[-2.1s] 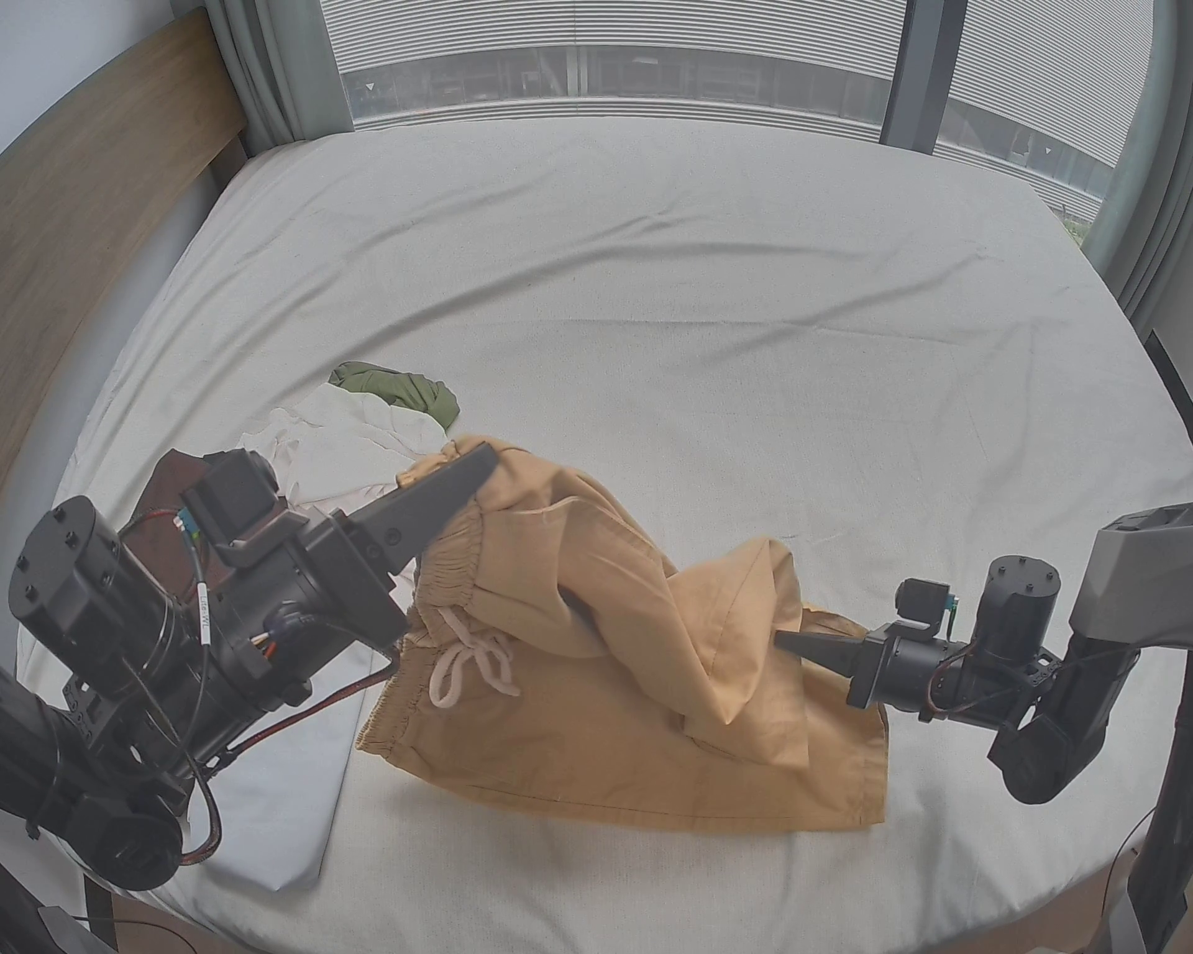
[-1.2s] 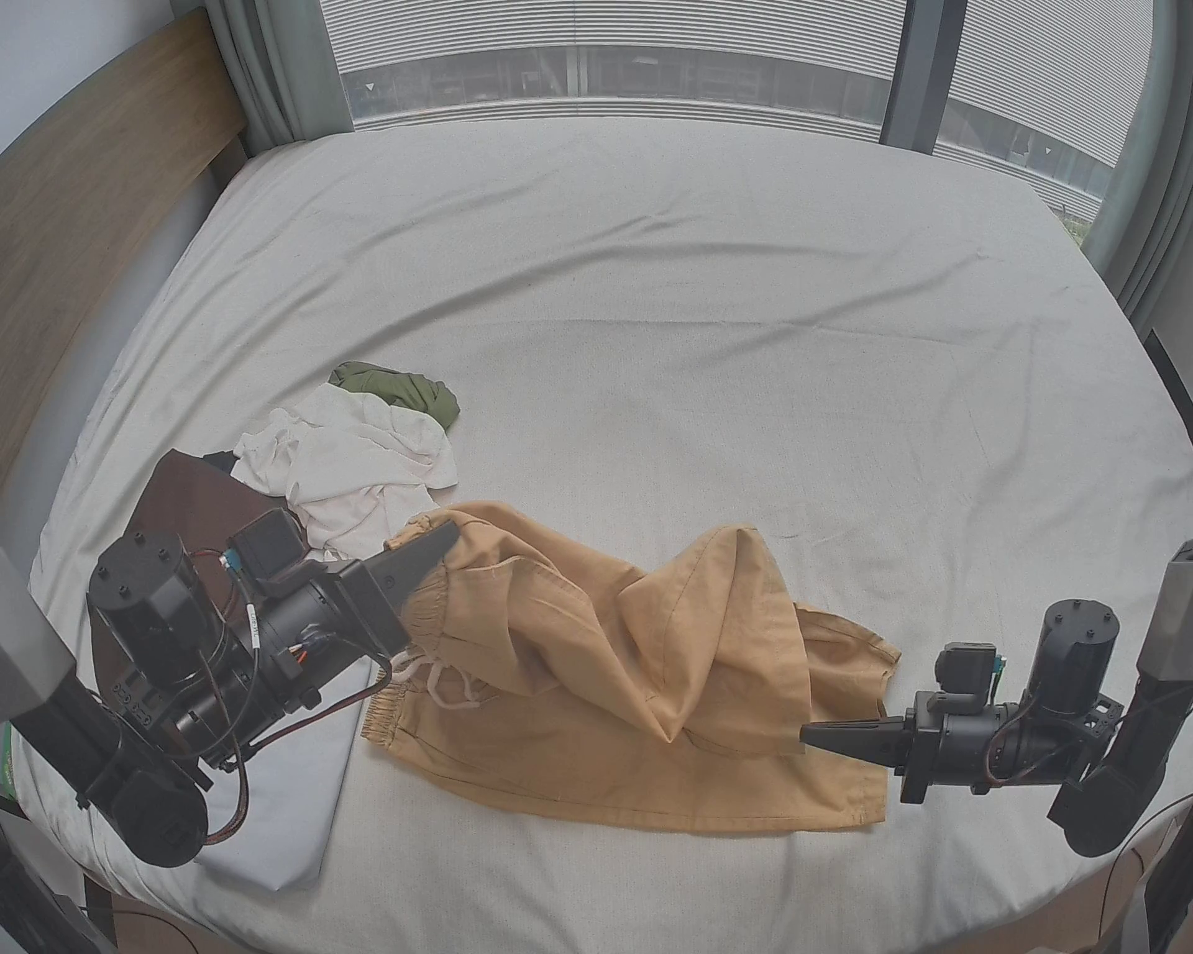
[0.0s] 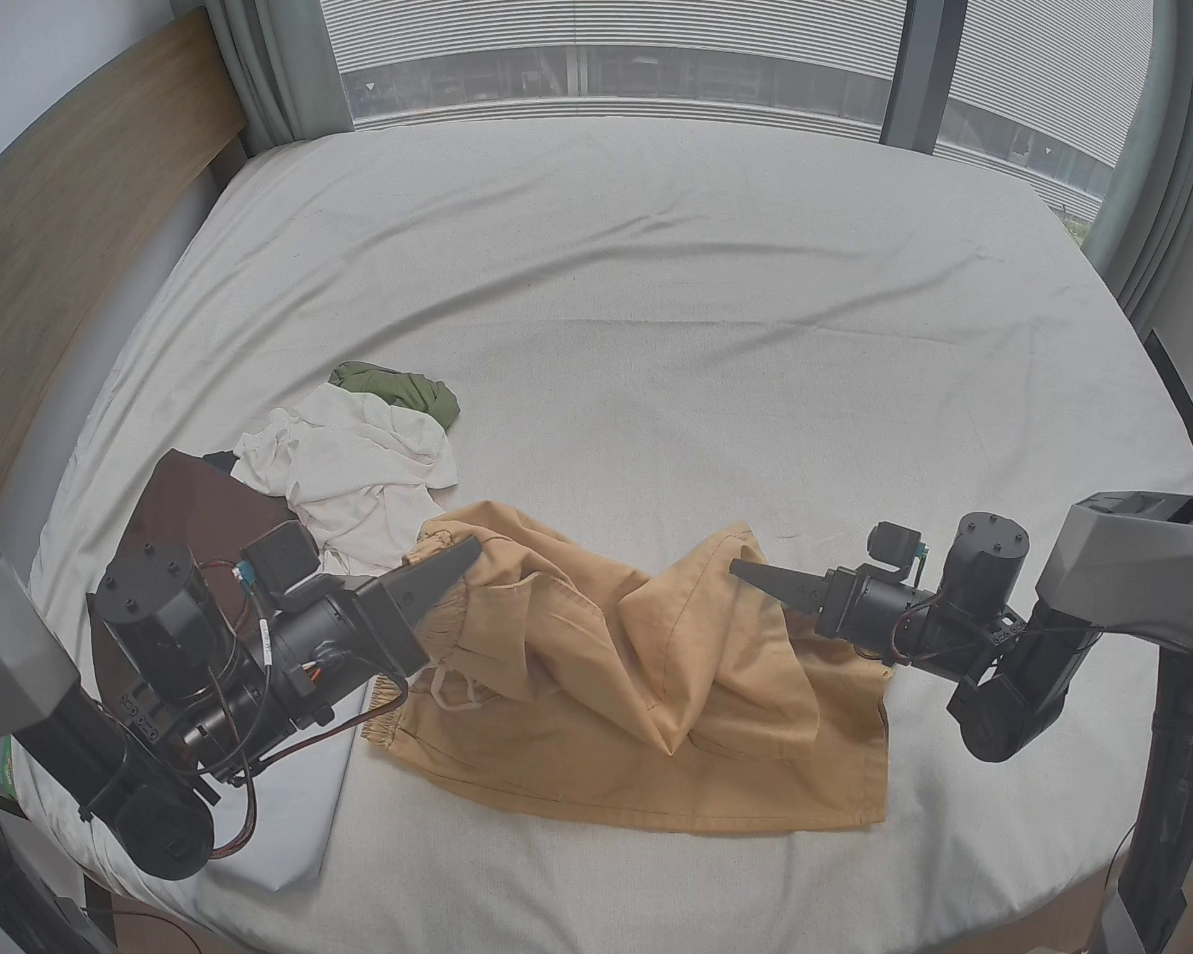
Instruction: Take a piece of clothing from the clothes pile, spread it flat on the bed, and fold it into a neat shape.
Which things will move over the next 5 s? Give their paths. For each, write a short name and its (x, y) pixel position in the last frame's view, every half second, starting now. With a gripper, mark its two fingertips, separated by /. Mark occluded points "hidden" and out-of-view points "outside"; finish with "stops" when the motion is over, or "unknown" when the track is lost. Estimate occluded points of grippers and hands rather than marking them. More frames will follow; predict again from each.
robot's left gripper: (471, 544)/(475, 544) (471, 544)/(475, 544) (456, 538)/(459, 537) (437, 527)/(441, 526) (438, 527)/(442, 526) (439, 528)/(443, 527) (441, 529)/(444, 529) (441, 529)/(445, 529) (441, 525)/(445, 525) (440, 521)/(444, 520) (436, 517)/(439, 516)
robot's right gripper: (736, 559)/(765, 565) (764, 598)/(765, 598) (791, 755)/(793, 754) (760, 826)/(765, 821) (770, 775)/(805, 746) (757, 773)/(791, 740) (720, 794)/(755, 753) (722, 789)/(743, 766) (758, 741)/(760, 739) (805, 674)/(806, 672) (854, 592)/(855, 591)

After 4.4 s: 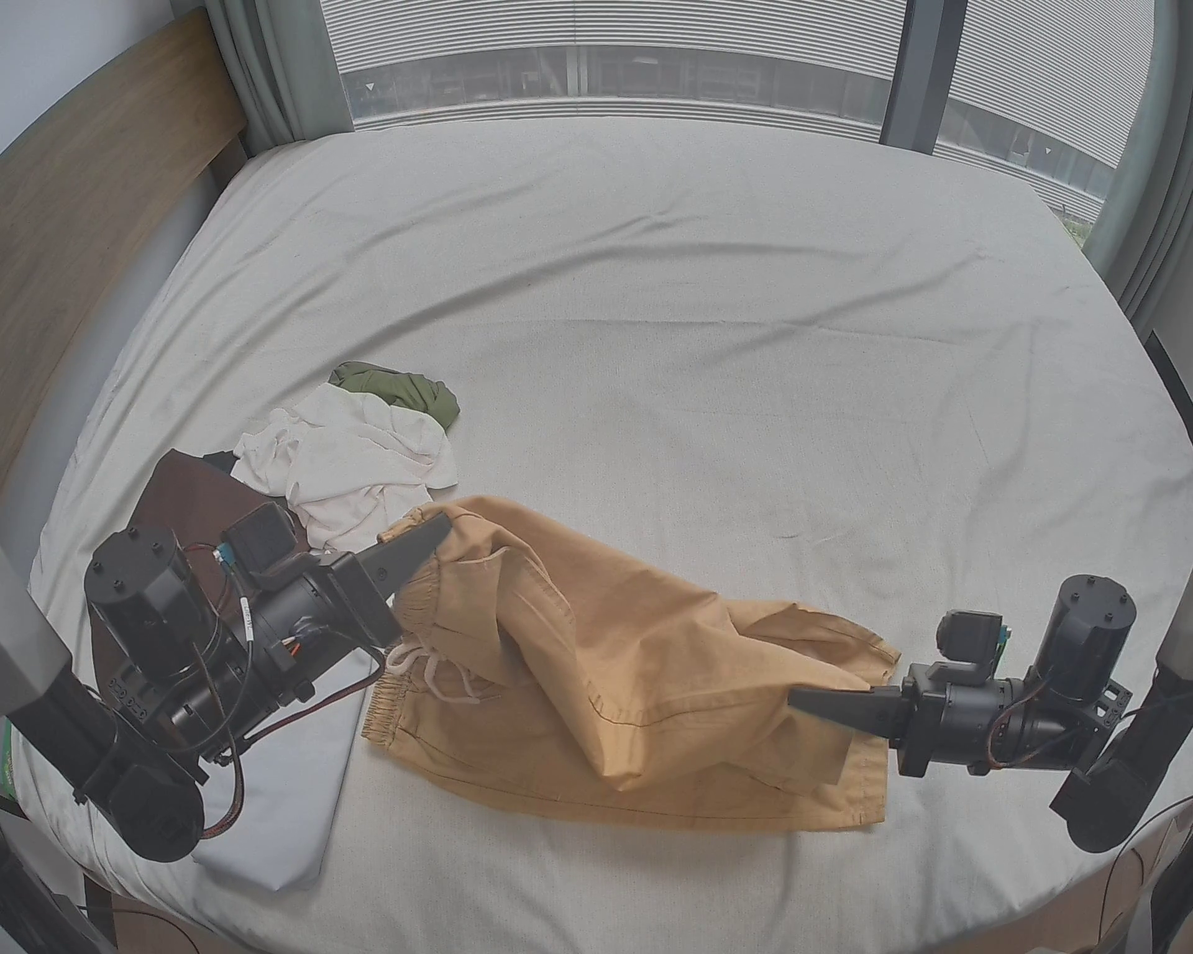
tan drawstring shorts: (619, 684) (624, 676) (638, 663) (647, 648) (651, 632) (653, 618) (656, 606) (658, 595) (658, 589) stops
robot's left gripper: (441, 521)/(444, 520) (437, 518)/(440, 517) (435, 512)/(438, 511) (422, 490)/(425, 489) (408, 463)/(411, 462) (394, 444)/(397, 442) (384, 436)/(387, 434) (372, 427)/(375, 426) (368, 427)/(370, 426) stops
robot's right gripper: (797, 685)/(798, 683) (846, 609)/(846, 608) (870, 526)/(870, 526) (901, 479)/(901, 479) (925, 437)/(925, 437) (935, 425)/(935, 425) (947, 415)/(947, 415) (961, 403)/(961, 403) (971, 398)/(972, 399) stops

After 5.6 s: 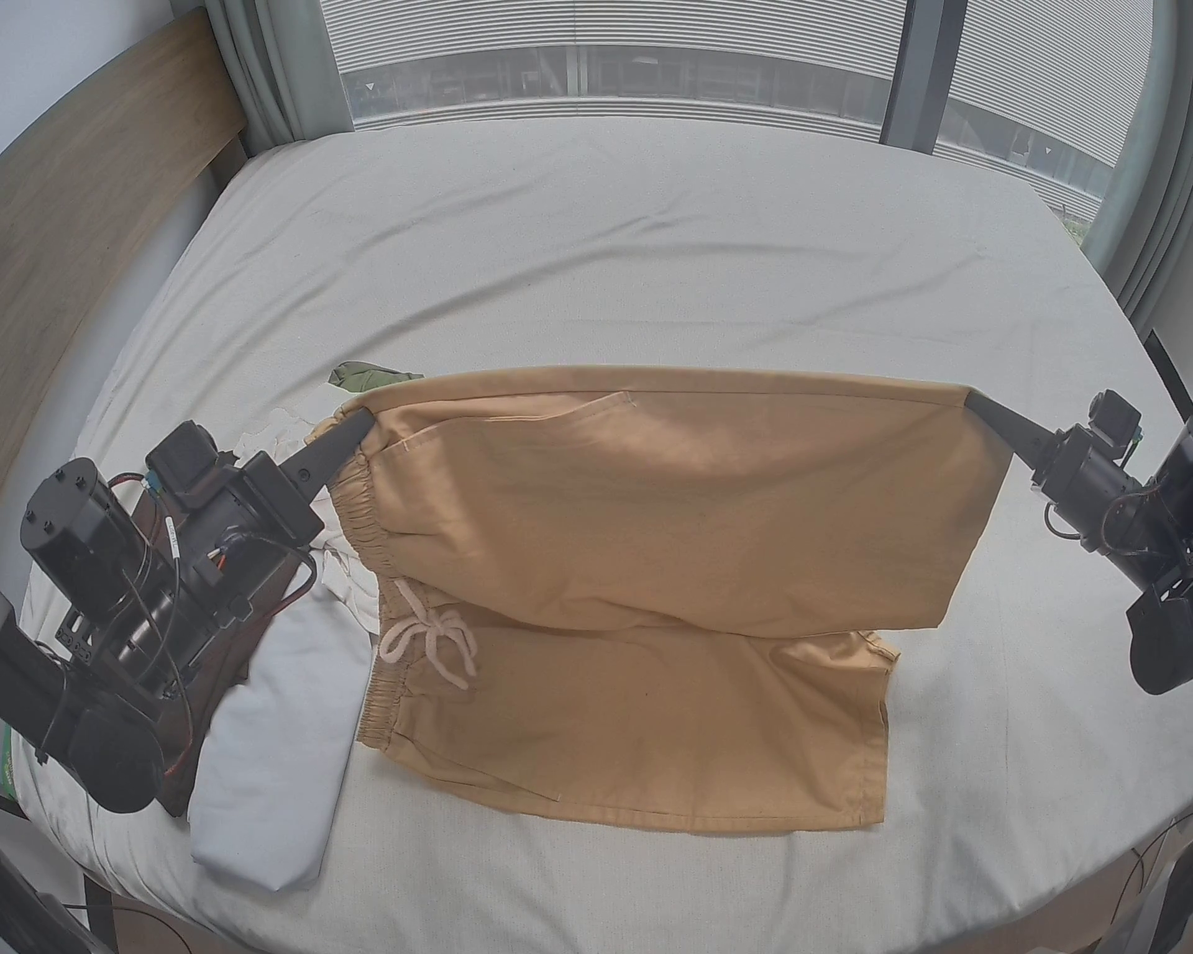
tan drawstring shorts: (656, 583) (656, 584) (656, 585) (654, 587) (649, 591) (646, 599) (644, 609) stops
robot's left gripper: (363, 414)/(366, 412) (363, 393)/(366, 391) (381, 393)/(384, 390) (394, 384)/(397, 381) (402, 389)/(405, 387) (404, 402)/(414, 394) (370, 405)/(420, 364) (359, 463)/(409, 424) (347, 532)/(396, 512) (348, 537)/(398, 517) (350, 540)/(400, 521)
robot's right gripper: (975, 391)/(976, 391) (961, 350)/(961, 351) (934, 366)/(934, 367) (912, 368)/(912, 368) (894, 380)/(895, 381) (891, 385)/(892, 385) (883, 383)/(901, 397) (908, 464)/(930, 478) (925, 580)/(949, 597) (915, 615)/(937, 642) (889, 624)/(911, 657)

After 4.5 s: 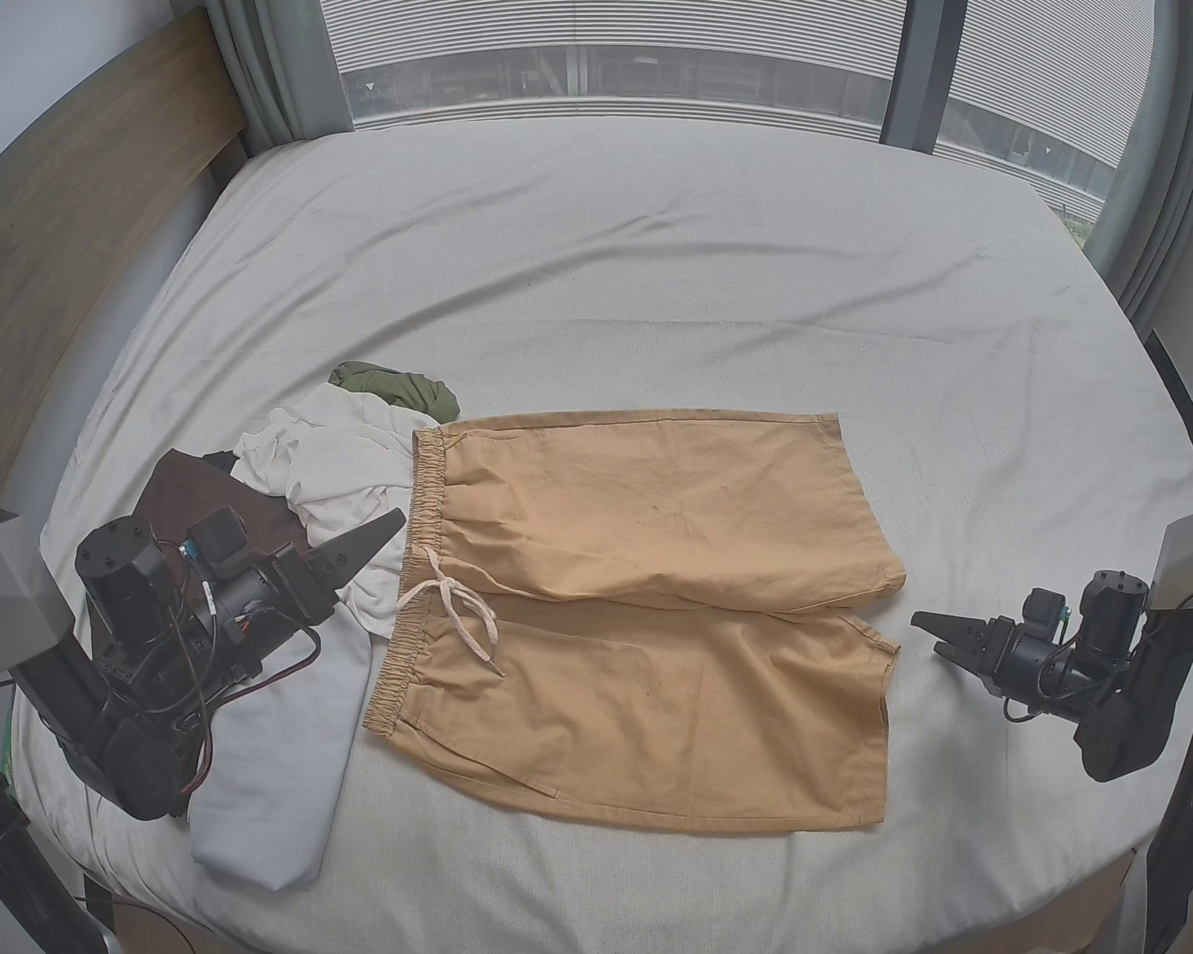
robot's left gripper: (348, 537)/(398, 517) (350, 540)/(400, 521) (351, 541)/(401, 521) (352, 541)/(402, 522) (352, 543)/(402, 524) (350, 593)/(400, 588) (338, 643)/(390, 644) (342, 678)/(394, 676) (352, 711)/(405, 712) (371, 721)/(414, 723) (386, 716)/(390, 716)
robot's right gripper: (915, 615)/(937, 642) (889, 624)/(911, 657) (880, 629)/(891, 645) (889, 613)/(890, 615) (891, 595)/(892, 596) (895, 562)/(921, 595) (921, 512)/(944, 546) (916, 502)/(939, 535) (911, 504)/(935, 537) (909, 507)/(933, 539) (894, 560)/(926, 577)

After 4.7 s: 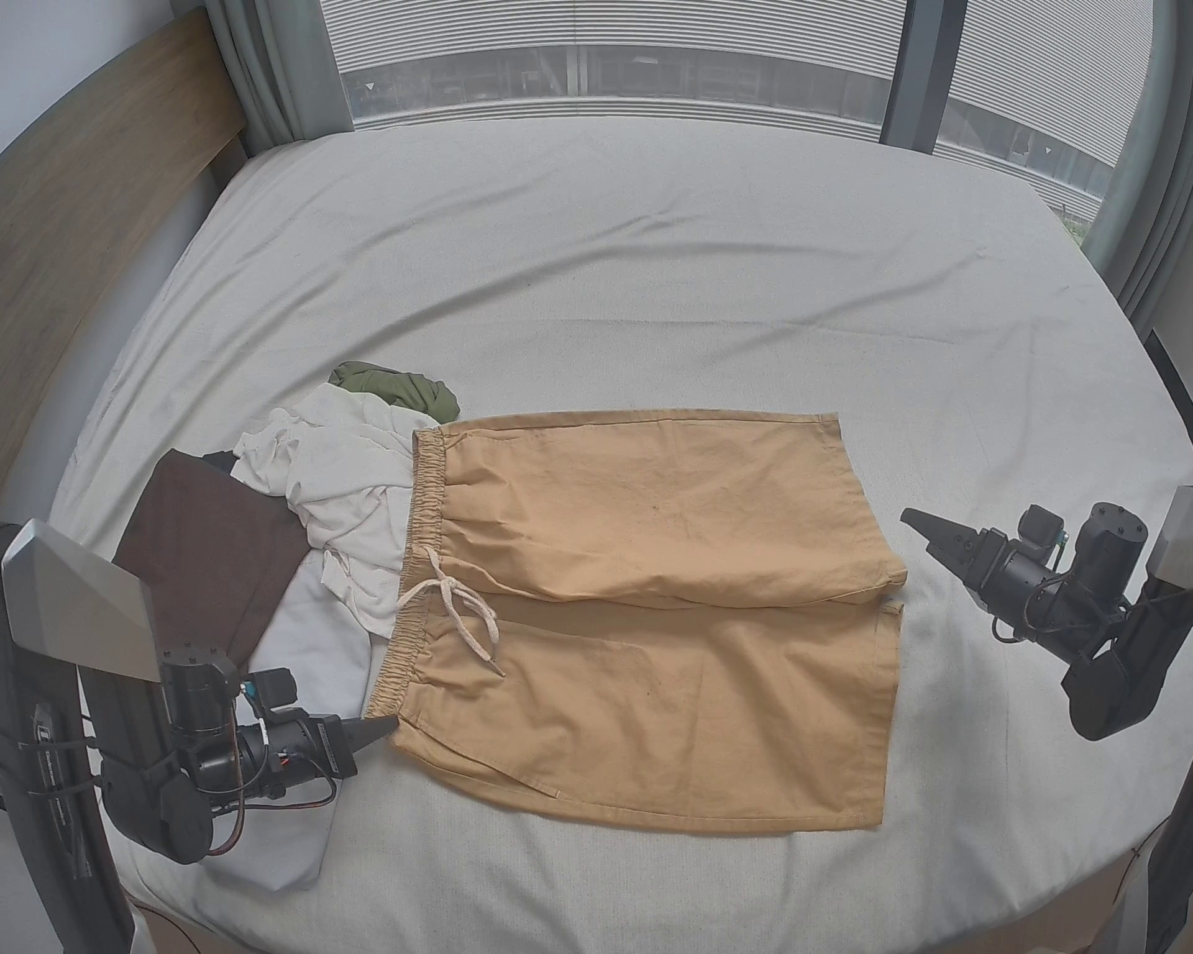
tan drawstring shorts: (645, 617) (645, 617) (645, 617) (645, 617) (645, 617) (645, 617) (644, 620) (644, 629) (647, 645) (649, 662) (647, 671)
robot's left gripper: (388, 719)/(393, 719) (386, 716)/(391, 716) (388, 715)/(393, 716) (388, 716)/(392, 716) (389, 716)/(393, 717) (389, 717)/(393, 717) (389, 718)/(393, 719) (394, 760)/(398, 760) (389, 790)/(393, 791) (385, 812)/(390, 814) (388, 840)/(392, 842)
robot's right gripper: (907, 513)/(932, 542) (878, 617)/(919, 618) (859, 733)/(906, 720) (845, 776)/(893, 757) (833, 811)/(883, 792) (838, 806)/(872, 793) (855, 804)/(857, 803) (860, 818)/(862, 817) (865, 840)/(868, 838) (871, 857)/(873, 855) (874, 866)/(876, 864)

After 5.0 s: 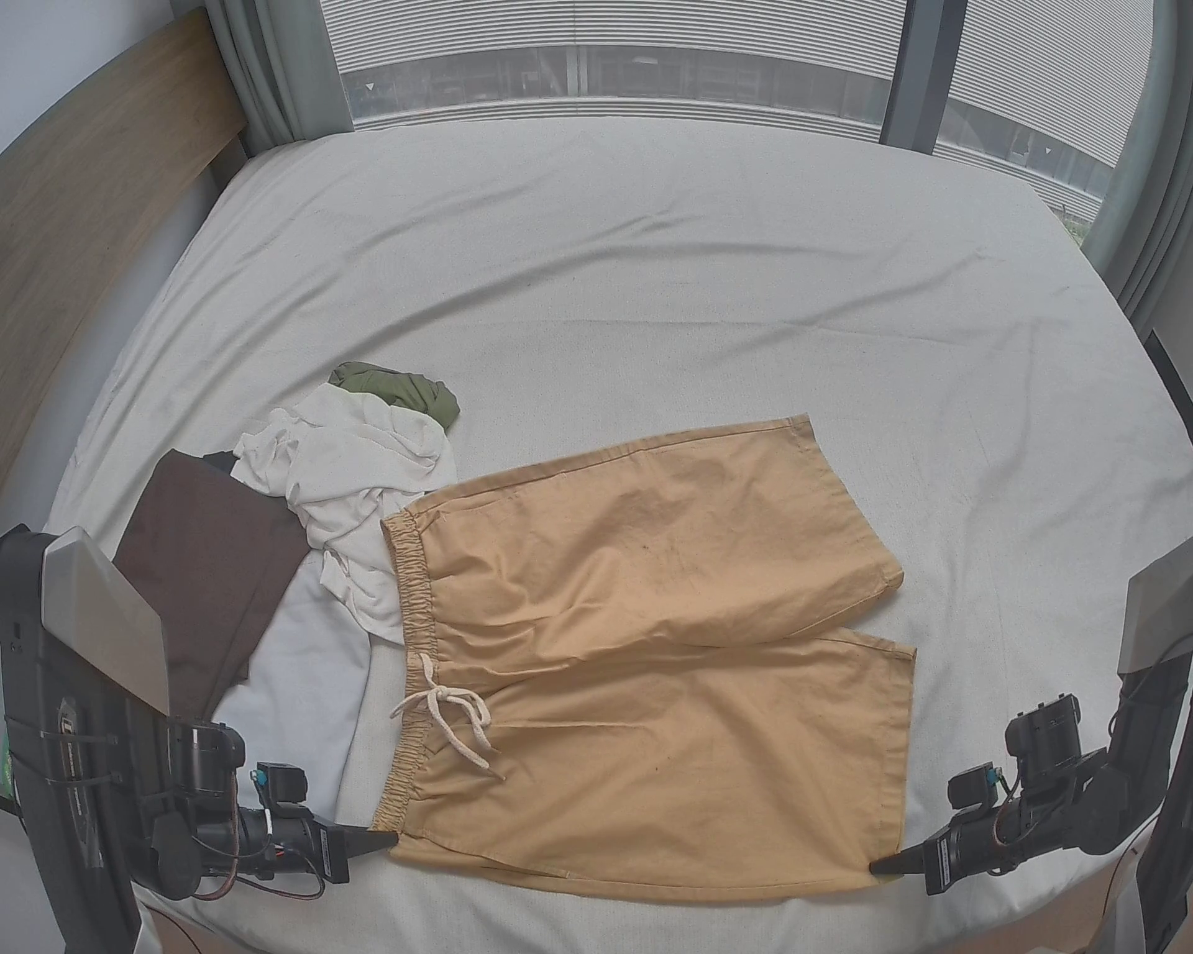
tan drawstring shorts: (647, 671) (647, 668) (646, 658) (643, 645) (645, 619) (649, 598) (650, 587) (654, 576) (653, 568) (653, 562) (654, 556)
robot's left gripper: (388, 840)/(392, 842) (389, 816)/(393, 818) (395, 768)/(399, 769) (399, 732)/(403, 732) (395, 691)/(398, 690) (388, 659)/(391, 658) (381, 639)/(384, 638) (372, 616)/(375, 615) (372, 605)/(376, 604) (370, 584)/(373, 582) (373, 577)/(376, 575)
robot's right gripper: (874, 866)/(876, 864) (870, 845)/(873, 844) (860, 770)/(862, 768) (860, 732)/(862, 731) (879, 664)/(881, 663) (890, 616)/(892, 616) (898, 573)/(899, 572) (898, 511)/(900, 511) (891, 471)/(892, 472) (884, 428)/(886, 428) (870, 403)/(871, 404)

